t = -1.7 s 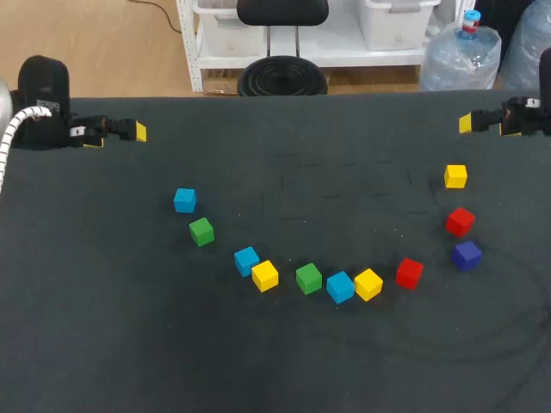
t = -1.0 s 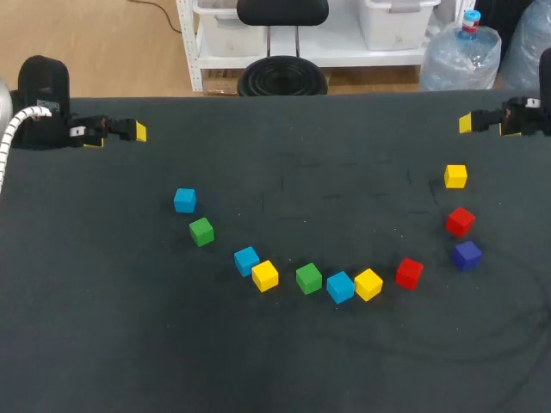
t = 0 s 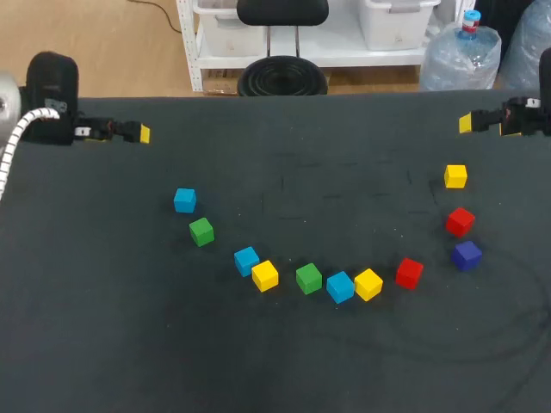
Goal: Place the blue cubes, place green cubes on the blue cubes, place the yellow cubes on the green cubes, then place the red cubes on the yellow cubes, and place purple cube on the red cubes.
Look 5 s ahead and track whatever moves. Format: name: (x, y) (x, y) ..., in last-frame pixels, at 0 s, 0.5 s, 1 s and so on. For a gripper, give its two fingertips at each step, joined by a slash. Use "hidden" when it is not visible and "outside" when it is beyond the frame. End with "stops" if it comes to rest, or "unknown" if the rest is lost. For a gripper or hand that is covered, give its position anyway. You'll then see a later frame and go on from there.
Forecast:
robot's left gripper: (103, 135)/(144, 137) (123, 136)/(168, 140) (139, 154)/(186, 162) (145, 167)/(194, 177) (151, 181)/(199, 191) (157, 189)/(205, 197) (164, 195)/(210, 203) (168, 200)/(208, 207) (169, 201)/(199, 206) (173, 199)/(189, 202) (178, 191)/(193, 194)

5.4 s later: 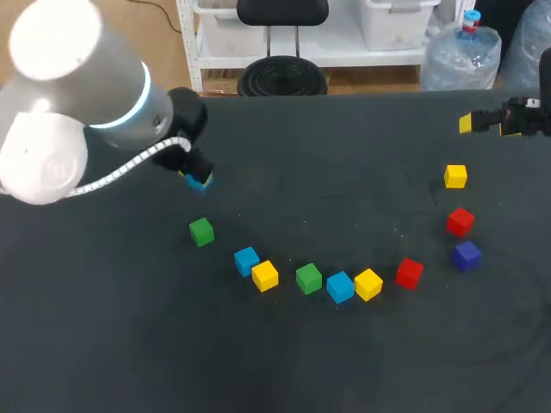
light blue cube: (200, 180) (208, 184) (221, 185) (234, 185) (247, 186) (259, 187) (269, 189) (279, 194) (285, 202) (288, 206) (287, 208)
robot's left gripper: (190, 174)/(203, 180) (202, 178)/(209, 189) (211, 176)/(213, 188) (230, 177)/(231, 189) (245, 177)/(246, 189) (257, 178)/(257, 191) (267, 180)/(268, 193) (276, 186)/(278, 198) (283, 196)/(284, 209) stops

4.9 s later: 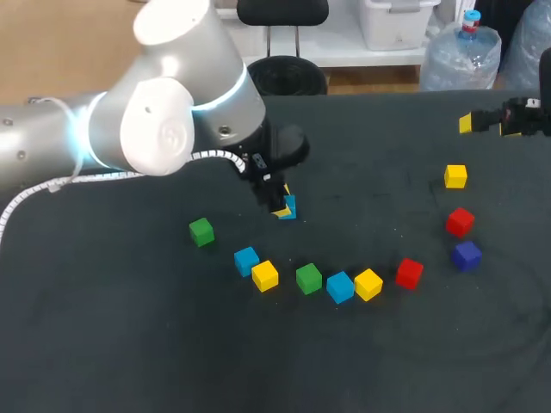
robot's left gripper: (286, 199)/(286, 211) (286, 200)/(286, 212) (286, 196)/(285, 209) (286, 197)/(286, 209) (287, 198)/(286, 211) (286, 193)/(286, 218) (286, 175)/(288, 212) (265, 158)/(273, 195) (236, 167)/(251, 205) (221, 185)/(243, 223) (217, 205)/(238, 245)

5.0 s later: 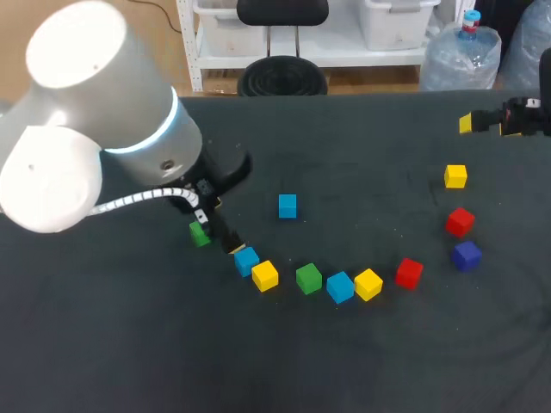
light blue cube: (247, 262) (247, 262) (247, 262) (247, 262) (247, 262) (247, 260) (245, 249) (241, 230) (240, 218) (243, 209) (249, 203)
robot's left gripper: (216, 206)/(237, 246) (221, 223)/(239, 264) (222, 236)/(241, 273) (230, 245)/(242, 270) (234, 250)/(245, 272) (238, 253)/(244, 265) (237, 241)/(242, 254) (235, 219)/(237, 233) (235, 207)/(233, 220) (240, 198)/(238, 211) (246, 192)/(243, 205)

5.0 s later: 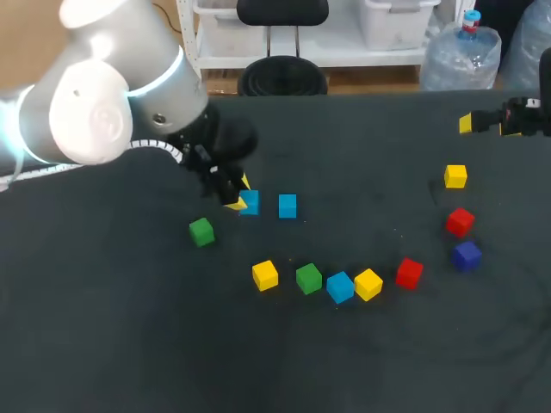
light blue cube: (249, 203) (256, 203) (259, 204) (261, 205) stops
robot's left gripper: (245, 192)/(243, 205) (252, 193)/(249, 205) (256, 194)/(254, 206) (257, 195)/(254, 207) (258, 195)/(256, 207) (258, 195)/(255, 207) (259, 196)/(256, 208) (260, 197)/(258, 209) (260, 197)/(258, 209) (259, 196)/(257, 209) (260, 184)/(256, 217)

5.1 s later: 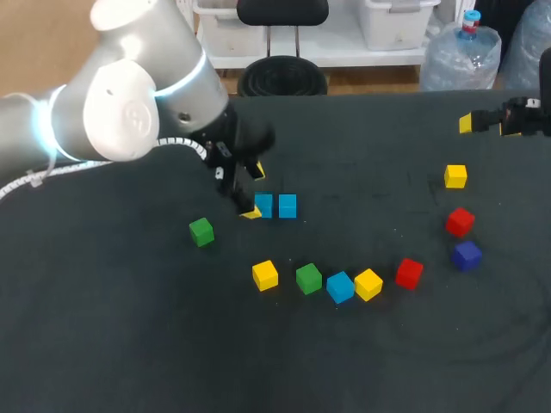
robot's left gripper: (260, 179)/(256, 214) (245, 161)/(250, 198) (210, 157)/(226, 192) (186, 161)/(210, 194) (177, 165)/(206, 197) stops
robot's right gripper: (464, 128)/(502, 131) (464, 128)/(502, 131) (464, 128)/(502, 131) (464, 128)/(502, 131) (464, 128)/(502, 131) (464, 128)/(502, 131) (447, 146)/(479, 127) (456, 168)/(465, 133) (466, 177)/(449, 135) (478, 176)/(443, 137) (478, 171)/(438, 137)

